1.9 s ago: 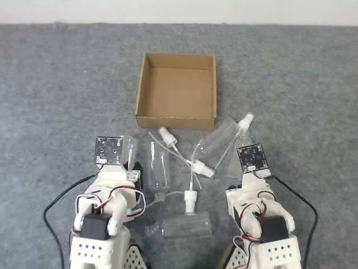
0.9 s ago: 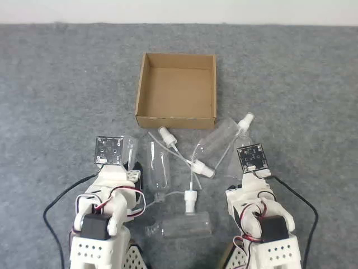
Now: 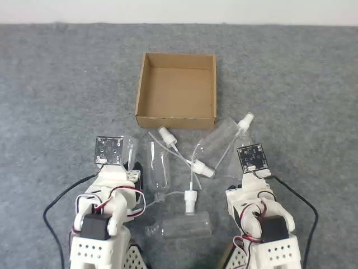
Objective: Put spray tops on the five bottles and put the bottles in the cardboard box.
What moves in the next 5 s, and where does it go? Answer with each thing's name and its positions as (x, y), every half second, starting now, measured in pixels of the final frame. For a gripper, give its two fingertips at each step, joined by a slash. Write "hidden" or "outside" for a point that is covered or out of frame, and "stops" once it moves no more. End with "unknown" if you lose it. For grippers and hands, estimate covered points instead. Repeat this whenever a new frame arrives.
left gripper: (128, 161)/(138, 162) (128, 161)/(138, 162) (128, 161)/(138, 162) (128, 161)/(138, 162) (129, 169)/(138, 170) (126, 165)/(136, 165) (123, 161)/(133, 161) (121, 157)/(130, 156) stops
right gripper: (235, 184)/(244, 183) (235, 184)/(244, 183) (235, 184)/(244, 183) (235, 184)/(244, 183) (235, 184)/(244, 183) (238, 172)/(246, 171) (241, 160)/(248, 160) (243, 149)/(250, 148) (248, 144)/(256, 142) (253, 139)/(262, 136) (251, 141)/(260, 138)

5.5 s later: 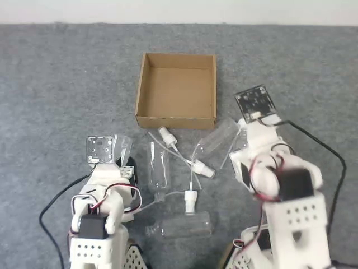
clear plastic bottle: (244, 156) (244, 156) (244, 156) (244, 156) (245, 156) (245, 156) (246, 157) (247, 160) (250, 158) (255, 158) (259, 158)
right gripper: (246, 145)/(256, 142) (243, 142)/(256, 139) (240, 139)/(256, 137) (236, 139)/(256, 137) (234, 142)/(256, 139) (234, 147)/(256, 144) (234, 151)/(256, 149) (235, 156)/(257, 152) (238, 152)/(261, 149) (242, 154)/(265, 150) (247, 155)/(270, 151)

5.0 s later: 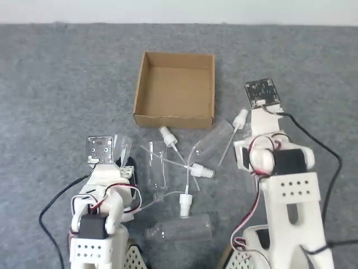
clear plastic bottle: (259, 158) (269, 157) (275, 157) (280, 158) (283, 158) (289, 159) (297, 160) (303, 161) stops
clear plastic bottle: (158, 169) (158, 169) (158, 169) (158, 169) (158, 169) (158, 169) (158, 169) (158, 169) (156, 169) (152, 170) (148, 171)
left gripper: (121, 157)/(130, 156) (100, 155)/(109, 152) (110, 143)/(120, 144) (120, 132)/(130, 136) (145, 137)/(153, 144) (170, 143)/(176, 153) (187, 149)/(190, 163) (194, 156)/(195, 175) (197, 160)/(197, 181) (198, 164)/(198, 180) (200, 160)/(201, 174)
right gripper: (247, 155)/(270, 151) (257, 152)/(281, 151) (263, 152)/(287, 152) (268, 151)/(293, 154) (272, 151)/(296, 154) (278, 151)/(302, 156) (286, 151)/(310, 157) (292, 152)/(315, 159) stops

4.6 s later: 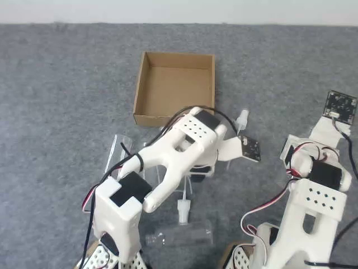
clear plastic bottle: (304, 161) (304, 161) (304, 161) (304, 161) (304, 161) (300, 160) (291, 158) (283, 157) (274, 157) (266, 157) (263, 156)
white spray top with tube: hidden hidden hidden hidden hidden (163, 126) (148, 135) (130, 151) (116, 153) (102, 143) (103, 137)
white spray top with tube: (185, 198) (185, 199) (185, 199) (187, 197) (184, 196) (178, 195) stops
clear plastic bottle: (152, 170) (147, 171) (142, 172) stops
left gripper: (199, 165)/(199, 179) (201, 159)/(202, 173) (203, 153)/(205, 167) (201, 142)/(205, 156) (187, 127)/(196, 138) (168, 116)/(183, 128) (149, 120)/(168, 133) (131, 132)/(154, 144) (111, 133)/(136, 140) (89, 123)/(114, 123) (89, 120)/(112, 116)
right gripper: (293, 152)/(317, 159) (293, 152)/(317, 159) (293, 152)/(317, 159) (293, 152)/(317, 159) (293, 152)/(317, 159) (289, 151)/(313, 158) (280, 150)/(304, 155) (272, 150)/(296, 153) (262, 151)/(286, 152) (253, 152)/(278, 151) (248, 149)/(273, 146)

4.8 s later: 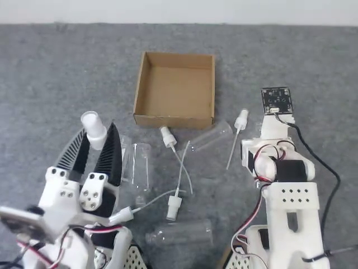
clear plastic bottle: (266, 157) (257, 156) (242, 156) (226, 159) (210, 164) (197, 171) (188, 179) (185, 182) (185, 182) (187, 180) (190, 175)
white spray top with tube: (101, 143) (105, 128) (107, 126) (108, 124) (109, 125) (113, 125) (118, 126) (123, 128) (134, 131) (153, 136) (165, 142)
left gripper: (87, 124)/(112, 122) (92, 114)/(112, 106) (94, 111)/(114, 104) (95, 109)/(115, 103) (96, 109)/(116, 103) (100, 110)/(119, 103) (105, 111)/(124, 103) (111, 113)/(128, 106) (124, 116)/(141, 110) (143, 121)/(161, 117) (154, 129)/(173, 125)
right gripper: (253, 152)/(278, 151) (239, 144)/(266, 140) (223, 148)/(249, 138) (207, 153)/(231, 138) (192, 161)/(213, 143) (180, 170)/(198, 150) (173, 182)/(187, 158) (170, 187)/(183, 161) (170, 187)/(183, 161) (172, 184)/(186, 160) (174, 179)/(191, 157)

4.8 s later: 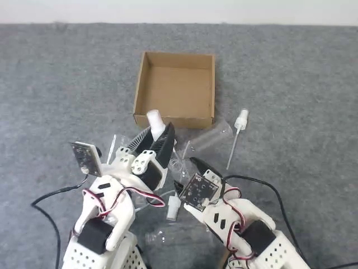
clear plastic bottle: (190, 176) (192, 173) (194, 171) (194, 170) stops
white spray top with tube: (163, 141) (168, 145) (174, 150) (180, 155) stops
left gripper: (153, 126)/(171, 123) (156, 134)/(176, 128) (161, 141)/(182, 133) (168, 143)/(191, 140) (169, 145)/(200, 145) (160, 137)/(192, 141) (161, 137)/(185, 140) (164, 139)/(177, 140) (169, 142)/(178, 143) (155, 135)/(164, 134) (147, 126)/(156, 124)
right gripper: (174, 180)/(190, 157) (175, 177)/(193, 156) (176, 174)/(195, 154) (177, 173)/(195, 153) (178, 170)/(197, 150) stops

